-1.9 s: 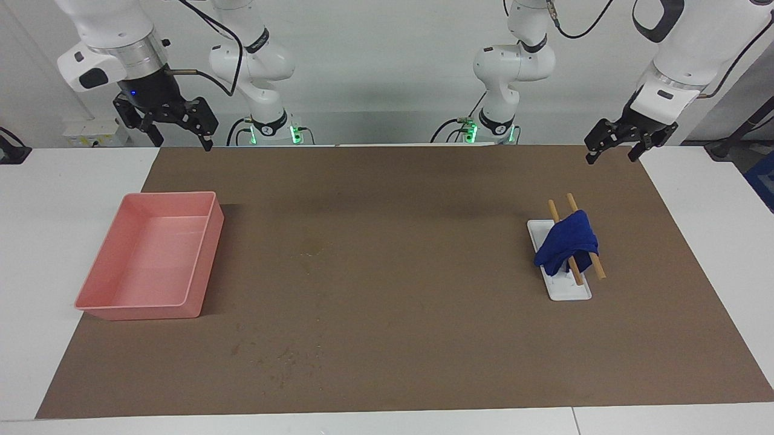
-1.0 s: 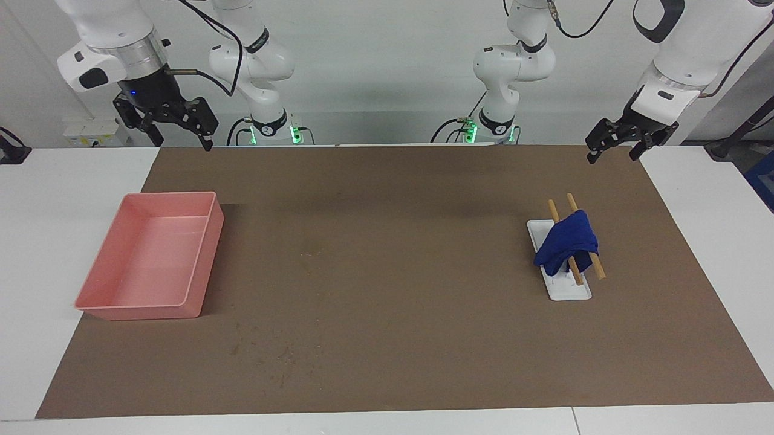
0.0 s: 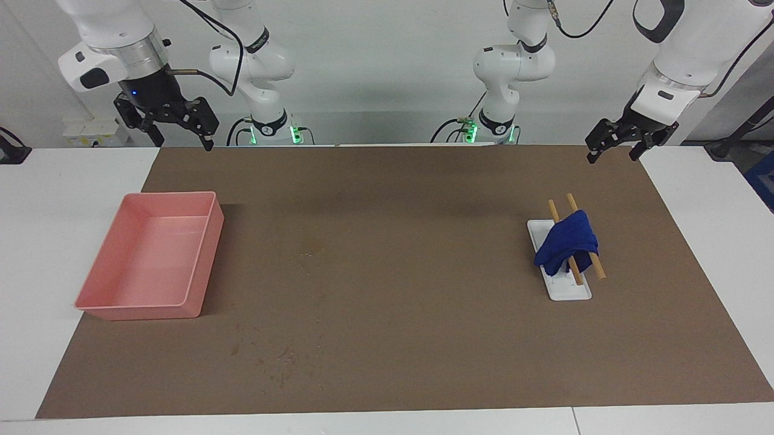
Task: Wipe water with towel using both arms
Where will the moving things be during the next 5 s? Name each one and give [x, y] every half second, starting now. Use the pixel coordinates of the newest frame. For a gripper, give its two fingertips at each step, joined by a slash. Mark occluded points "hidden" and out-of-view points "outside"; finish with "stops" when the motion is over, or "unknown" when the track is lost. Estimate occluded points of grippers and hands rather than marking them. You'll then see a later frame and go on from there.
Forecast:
robot's left gripper: [592, 159]/[631, 156] [592, 159]/[631, 156] [595, 161]/[633, 155] [589, 187]/[623, 180] [575, 223]/[609, 215] [561, 238]/[595, 230] [557, 240]/[591, 233] [573, 238]/[590, 234] [583, 234]/[586, 233] [583, 228]/[586, 227] [588, 218]/[591, 217]

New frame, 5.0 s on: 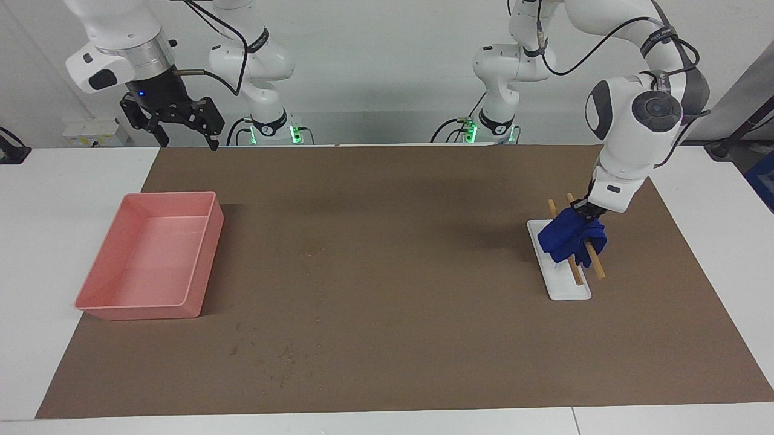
blue towel: [571, 236] [567, 216] [559, 193] [517, 182] [477, 185] [433, 185] [411, 187] [397, 182] [393, 181] [392, 183] [376, 193]
robot's left gripper: [588, 219]/[591, 218] [580, 202]/[583, 200] [573, 177]/[575, 175] [528, 164]/[528, 162] [494, 168]/[493, 165] [431, 160]/[430, 157] [426, 165]/[424, 163] [407, 158]/[405, 156] [404, 157]/[402, 155] [410, 162]/[402, 152] [445, 174]/[425, 145]
robot's right gripper: [168, 143]/[214, 147] [166, 143]/[212, 147] [167, 143]/[213, 146] [216, 141]/[252, 148] [297, 135]/[321, 151] [368, 139]/[387, 158] [372, 150]/[389, 172] [383, 169]/[396, 193] [390, 179]/[396, 189] [391, 183]/[393, 185] [370, 195]/[371, 198]

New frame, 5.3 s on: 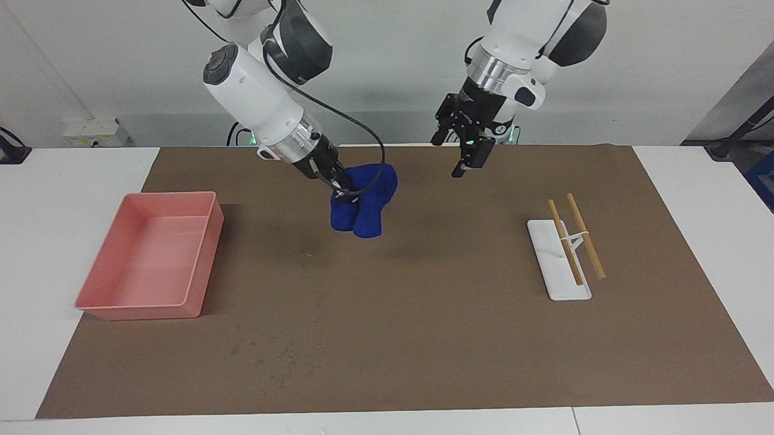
blue towel: [363, 201] [300, 257] [303, 274] [308, 264] [307, 252] [308, 239] [304, 229] [295, 229] [287, 232] [279, 237] [268, 230]
robot's left gripper: [495, 179]/[478, 149] [564, 184]/[561, 157] [593, 176]/[612, 157] [602, 167]/[638, 156] [597, 172]/[634, 162] [600, 178]/[636, 169] [589, 191]/[622, 185] [576, 190]/[612, 184] [570, 186]/[606, 180] [573, 185]/[609, 179] [575, 180]/[612, 174]
robot's right gripper: [337, 217]/[338, 219] [301, 256]/[303, 258] [304, 272]/[306, 275] [304, 261]/[306, 263] [300, 249]/[303, 250] [298, 237]/[301, 238] [295, 229]/[298, 229] [287, 229]/[291, 228] [282, 232]/[286, 231] [270, 237]/[273, 237] [263, 229]/[266, 229]

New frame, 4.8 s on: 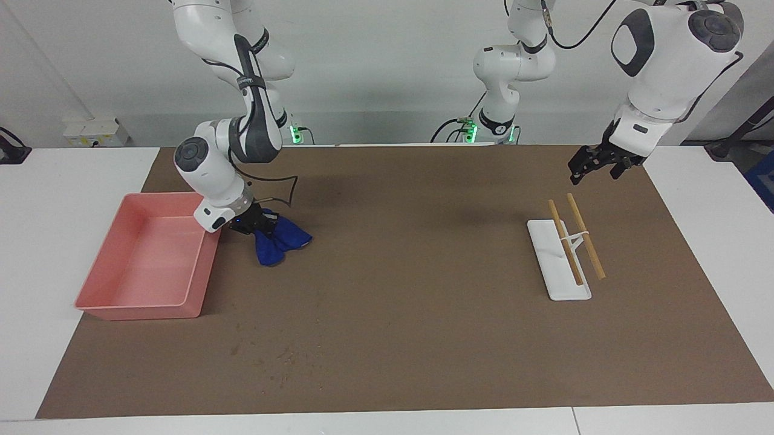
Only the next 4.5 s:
blue towel: [277, 239] [249, 213] [187, 210] [163, 236] [171, 242] stops
robot's left gripper: [575, 181]/[611, 175] [575, 180]/[611, 174] [575, 180]/[611, 174] [575, 180]/[611, 174] [577, 180]/[613, 174] [577, 180]/[613, 174] [577, 179]/[613, 173] [577, 178]/[614, 171] [577, 176]/[613, 170] [580, 163]/[617, 156]
robot's right gripper: [266, 237]/[270, 237] [235, 205]/[239, 204] [162, 201]/[166, 201] [156, 234]/[159, 234] [155, 236]/[169, 238] [130, 203]/[167, 212] [165, 168]/[205, 178] [173, 150]/[214, 160] stops

